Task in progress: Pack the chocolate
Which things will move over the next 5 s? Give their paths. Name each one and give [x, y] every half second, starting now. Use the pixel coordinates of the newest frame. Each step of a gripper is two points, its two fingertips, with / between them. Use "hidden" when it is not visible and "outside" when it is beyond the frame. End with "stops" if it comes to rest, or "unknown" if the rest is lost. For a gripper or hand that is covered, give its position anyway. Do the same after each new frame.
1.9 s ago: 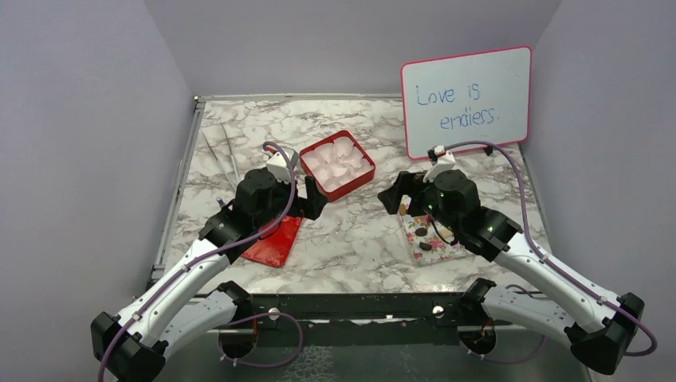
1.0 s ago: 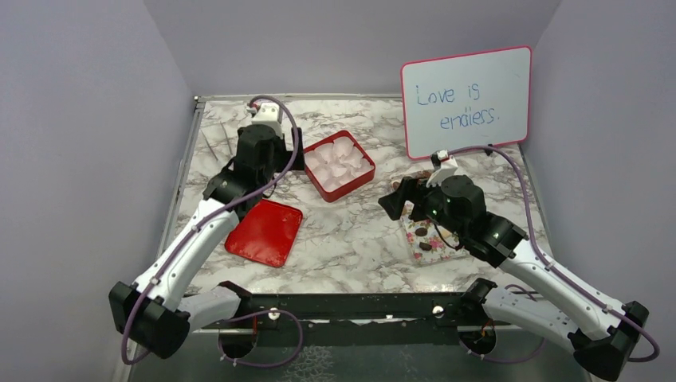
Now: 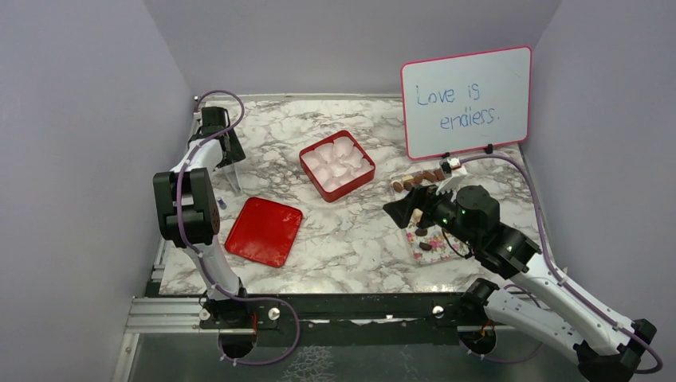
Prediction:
metal tongs: [225, 159] [225, 159] [225, 159] [225, 159] [227, 158] [226, 142] [229, 126] [270, 132] [323, 170] [360, 199] [372, 208]
robot's left gripper: [215, 168]/[235, 160] [216, 163]/[234, 155] [218, 164]/[235, 157] [221, 167]/[234, 161] [222, 165]/[234, 160] [225, 156]/[236, 151] [228, 132]/[239, 128] [270, 133]/[282, 132] [322, 171]/[331, 175] [358, 201]/[365, 210] [374, 206]/[380, 215]
robot's right gripper: [386, 205]/[411, 200] [385, 206]/[411, 200] [385, 206]/[411, 201] [386, 206]/[411, 201] [386, 206]/[412, 201] [387, 206]/[412, 201] [385, 207]/[410, 202] [395, 201]/[421, 197] [410, 198]/[438, 195] [432, 191]/[461, 190] [444, 191]/[473, 191]

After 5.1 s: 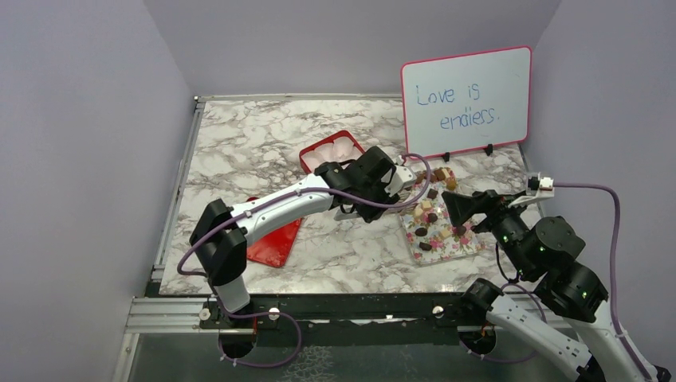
metal tongs: [374, 209] [374, 212] [374, 212] [375, 211] [373, 203] [369, 184] [334, 169] [338, 175] stops
caramel-brown chocolate: [402, 209] [402, 209] [403, 209] [403, 209] [403, 198] [400, 169] [359, 151] [363, 162] [363, 167] stops
robot's left gripper: [373, 207]/[379, 217] [371, 210]/[376, 219] [371, 212]/[376, 221] [372, 211]/[377, 219] [372, 209]/[378, 217] [367, 183]/[374, 189] [331, 168]/[339, 172] [336, 176]/[344, 179] stops
robot's right gripper: [445, 191]/[474, 191] [449, 191]/[478, 192] [450, 192]/[478, 192] [447, 196]/[474, 196] [441, 199]/[468, 197] [430, 203]/[457, 199] stops

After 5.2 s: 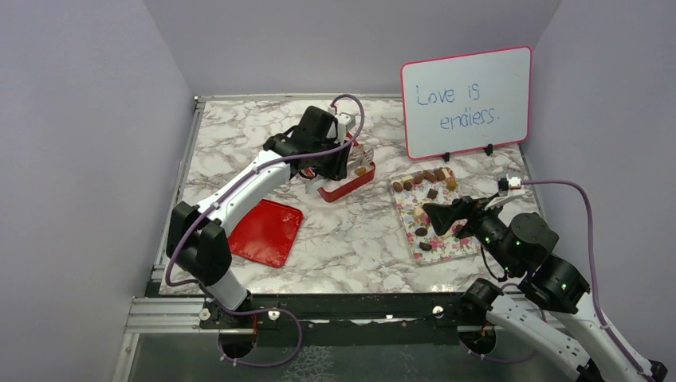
metal tongs: [339, 171] [353, 183] [368, 222] [382, 247] [385, 249] [386, 250] [386, 249] [387, 245] [375, 219] [342, 190] [323, 187]
dark leaf-shaped chocolate: [425, 246] [425, 246] [425, 246] [425, 246] [425, 246] [425, 246] [425, 245] [426, 239] [413, 205] [373, 168] [349, 163]
robot's left gripper: [337, 171]/[346, 175] [355, 183]/[363, 189] [366, 223]/[373, 230] [381, 243]/[386, 253] [384, 249]/[389, 259] [384, 251]/[389, 260] [385, 251]/[390, 260] [387, 248]/[392, 257] [380, 221]/[386, 228] [337, 189]/[345, 193] [319, 187]/[328, 190]
robot's right gripper: [426, 203]/[453, 199] [429, 201]/[456, 197] [442, 199]/[470, 198] [445, 197]/[472, 198] stops

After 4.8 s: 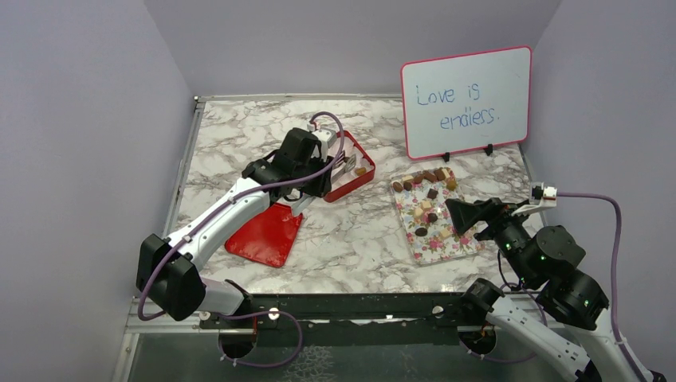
metal tongs: [323, 185] [323, 190] [323, 195] [323, 195] [322, 194] [322, 194] [327, 187] [358, 207] [380, 226] [383, 234] [385, 238]
dark leaf-shaped chocolate: [350, 160] [348, 167] [348, 174] [348, 175] [343, 179] [342, 180] [342, 180] hidden [342, 180] stops
robot's left gripper: [322, 185]/[331, 188] [320, 189]/[328, 192] [321, 195]/[329, 198] [320, 195]/[330, 198] [320, 195]/[330, 198] [320, 195]/[330, 198] [326, 189]/[335, 193] [356, 207]/[365, 214] [378, 227]/[386, 235] [381, 236]/[388, 244] [384, 238]/[391, 246]

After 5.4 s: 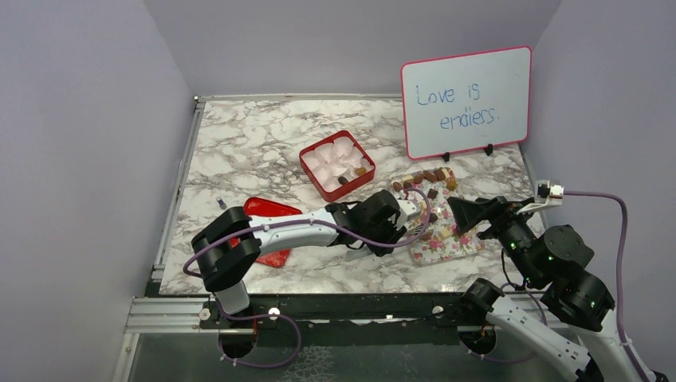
metal tongs: [386, 242] [388, 235] [384, 222] [352, 198] [325, 192] [315, 203] [313, 205] [313, 205] [313, 206] [315, 203] [321, 184]
dark oval chocolate: [420, 231] [424, 222] [419, 204] [379, 175] [348, 166] [336, 178] [332, 181] [332, 183] stops
robot's left gripper: [387, 244]/[392, 251] [387, 237]/[392, 243] [381, 224]/[386, 230] [350, 197]/[358, 201] [324, 191]/[332, 193] [313, 202]/[320, 204] [311, 202]/[319, 204] [312, 202]/[320, 205] [310, 205]/[320, 208] [311, 202]/[321, 205] [319, 184]/[329, 188]
robot's right gripper: [451, 196]/[477, 197] [451, 197]/[477, 198] [448, 198]/[474, 199] [448, 199]/[473, 200] [443, 198]/[469, 199] [442, 198]/[468, 199] [439, 199]/[466, 199] [439, 199]/[465, 199] [439, 199]/[465, 199] [436, 198]/[463, 198] [424, 197]/[452, 197]

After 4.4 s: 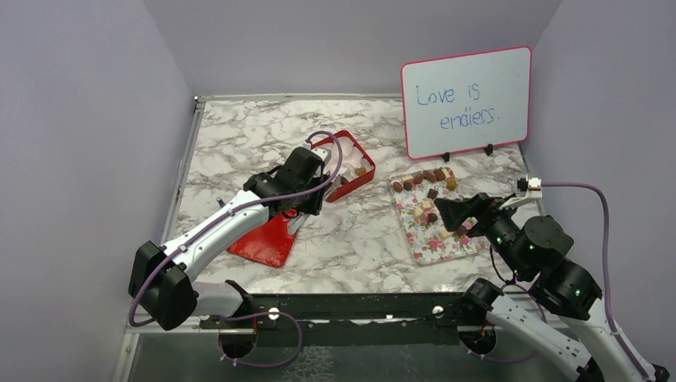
metal tongs: [314, 207] [318, 185] [332, 183] [366, 196] [379, 209] [388, 220] [388, 223] [389, 226] [389, 222] [375, 200] [348, 175]
cream-white chocolate: [418, 212] [418, 212] [418, 212] [418, 212] [418, 212] [418, 212] [418, 212] [418, 211] [420, 204] [403, 176] [371, 145]
robot's left gripper: [311, 203]/[320, 206] [317, 185]/[327, 188] [332, 183]/[341, 187] [364, 198]/[372, 203] [382, 213]/[390, 219] [386, 224]/[394, 231] [387, 228]/[392, 233] [386, 227]/[392, 232] [388, 222]/[394, 227] [379, 206]/[385, 209] [342, 168]/[349, 170]
robot's right gripper: [437, 198]/[464, 198] [428, 198]/[456, 198] [415, 186]/[447, 189] [437, 179]/[466, 190] [446, 179]/[475, 190] [445, 181]/[474, 192] [443, 184]/[473, 194] [441, 187]/[471, 196] [439, 189]/[469, 197] [438, 193]/[468, 197] [414, 208]/[444, 207]

